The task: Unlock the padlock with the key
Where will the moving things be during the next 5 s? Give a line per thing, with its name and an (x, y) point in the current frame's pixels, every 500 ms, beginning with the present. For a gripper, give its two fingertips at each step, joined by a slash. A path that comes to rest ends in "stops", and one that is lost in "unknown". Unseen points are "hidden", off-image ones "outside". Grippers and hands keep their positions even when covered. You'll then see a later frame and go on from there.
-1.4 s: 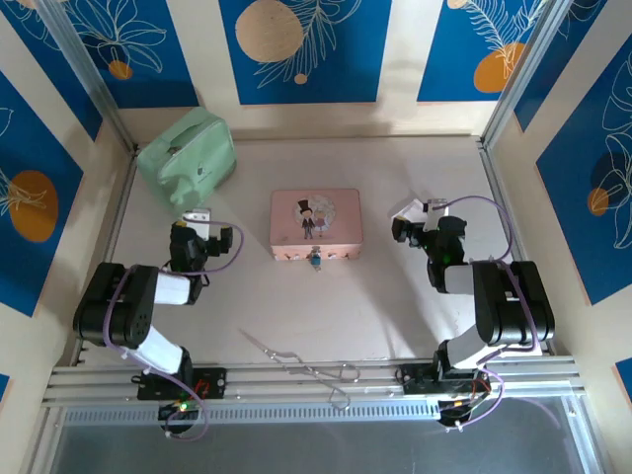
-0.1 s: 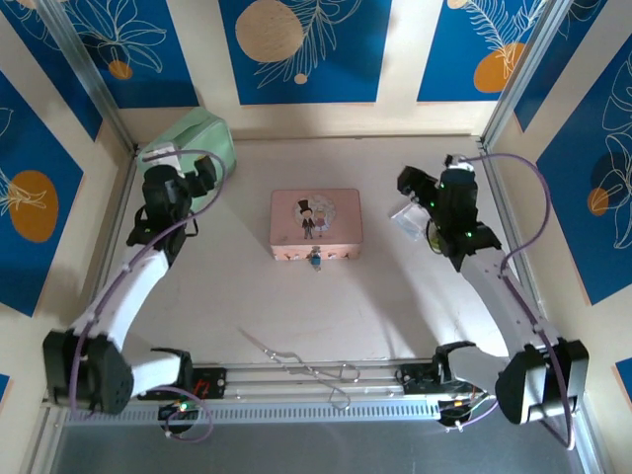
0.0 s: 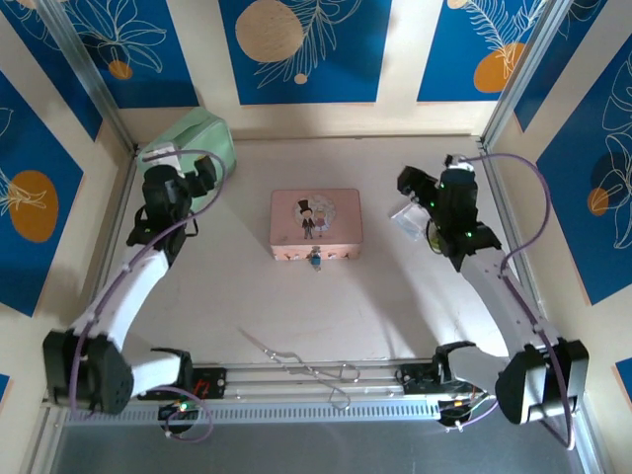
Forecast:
robot's left gripper: (172, 170)/(204, 161) (252, 250)/(274, 246) (261, 259)/(276, 253) (265, 266)/(276, 260) (270, 265)/(280, 261) (272, 268)/(282, 264) (274, 269)/(282, 266) (277, 270)/(291, 264) (290, 272)/(296, 268) (296, 271)/(302, 267) (301, 272)/(306, 268)
robot's right gripper: (408, 174)/(437, 188) (333, 269)/(360, 265) (316, 278)/(335, 275) (309, 266)/(329, 264) (308, 261)/(326, 259) (308, 261)/(323, 258) (309, 260)/(320, 258) (314, 261)/(317, 260) stops

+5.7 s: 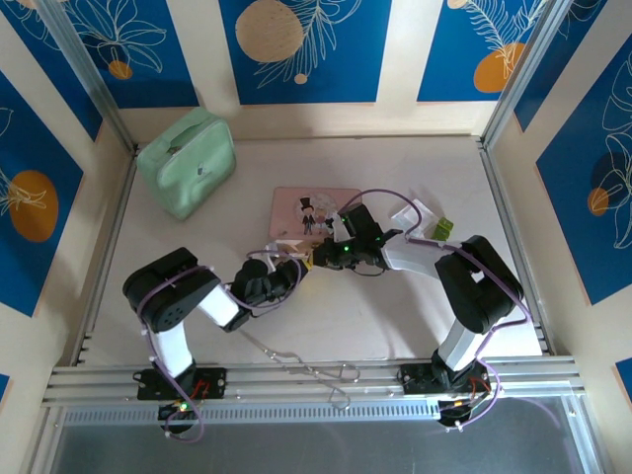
robot's right gripper: (313, 262)/(315, 262) (314, 262)/(315, 262) (313, 261)/(315, 262) (311, 262)/(320, 264) (319, 257)/(336, 260) (326, 256)/(339, 259) (313, 255)/(326, 259) (312, 253)/(324, 257) (315, 255)/(321, 257) stops

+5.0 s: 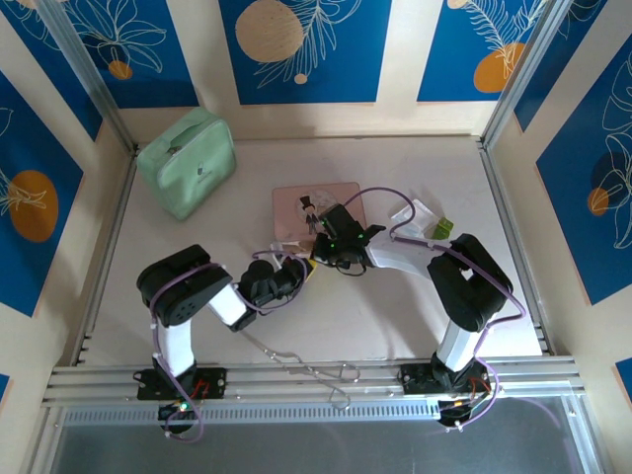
pink tin box: (319, 218) (318, 219) (317, 220) (317, 222) (317, 224) (316, 226) (316, 226) (316, 226) (315, 225) (310, 221) (306, 218)
small blue padlock: hidden hidden hidden hidden hidden hidden hidden hidden (330, 258) (320, 255) (310, 253)
small silver key: hidden hidden hidden (328, 270) (330, 271) (330, 270) (330, 269) (331, 268) (329, 266) (319, 263) (308, 260)
robot's left gripper: (315, 264)/(315, 264) (321, 267)/(321, 267) (300, 272)/(323, 268) (279, 272)/(303, 269) (288, 273)/(307, 270) (291, 272)/(307, 269) (296, 276)/(310, 273) (295, 276)/(307, 273) (292, 275)/(304, 272) (265, 260)/(279, 255) (262, 247)/(282, 238)
robot's right gripper: (318, 256)/(318, 256) (319, 255)/(319, 255) (321, 255)/(322, 255) (330, 259)/(330, 259) (333, 261)/(333, 261) (337, 262)/(337, 262) (334, 263)/(342, 262) (342, 252)/(347, 252) (354, 258)/(359, 258) (343, 261)/(351, 261) (331, 254)/(340, 253)

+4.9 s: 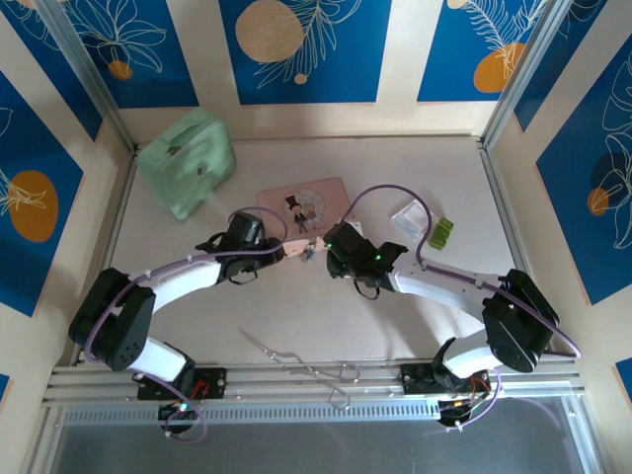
robot's left gripper: (264, 257)/(279, 251) (256, 222)/(278, 213) (261, 235)/(281, 228) (265, 233)/(282, 227) (267, 234)/(283, 229) (265, 235)/(284, 229) (263, 233)/(282, 226) (262, 237)/(282, 231) stops
robot's right gripper: (336, 259)/(344, 258) (330, 234)/(343, 233) (347, 222)/(360, 224) (349, 224)/(357, 225) (350, 236)/(360, 238) (338, 240)/(355, 238) (316, 273)/(333, 268) (303, 272)/(321, 268) (306, 265)/(321, 262) (309, 257)/(321, 255) (311, 254)/(315, 254)

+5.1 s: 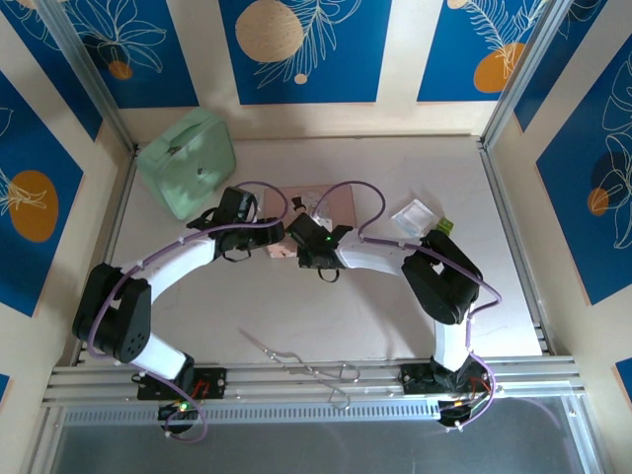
robot's right gripper: (311, 256)/(317, 256) (311, 260)/(326, 259) (310, 254)/(322, 252) (312, 251)/(317, 250) (313, 265)/(330, 263) (313, 253)/(327, 252) (309, 254)/(319, 252) (311, 256)/(317, 255) (310, 266)/(321, 266) (316, 265)/(327, 264) (325, 252)/(340, 250)

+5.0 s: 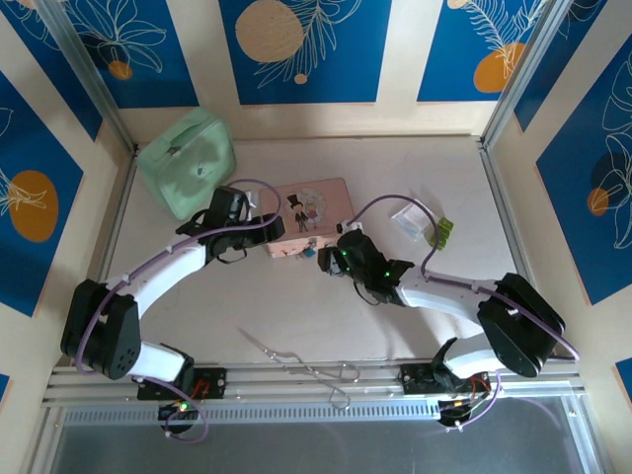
robot's right gripper: (325, 252)/(340, 251) (313, 260)/(326, 258) (306, 255)/(320, 253) (305, 250)/(318, 248) (307, 253)/(313, 252) (310, 254)/(311, 254) (309, 262)/(309, 262) (309, 263)/(309, 263) (308, 262)/(310, 262) (302, 257)/(317, 257) (303, 252)/(314, 252)

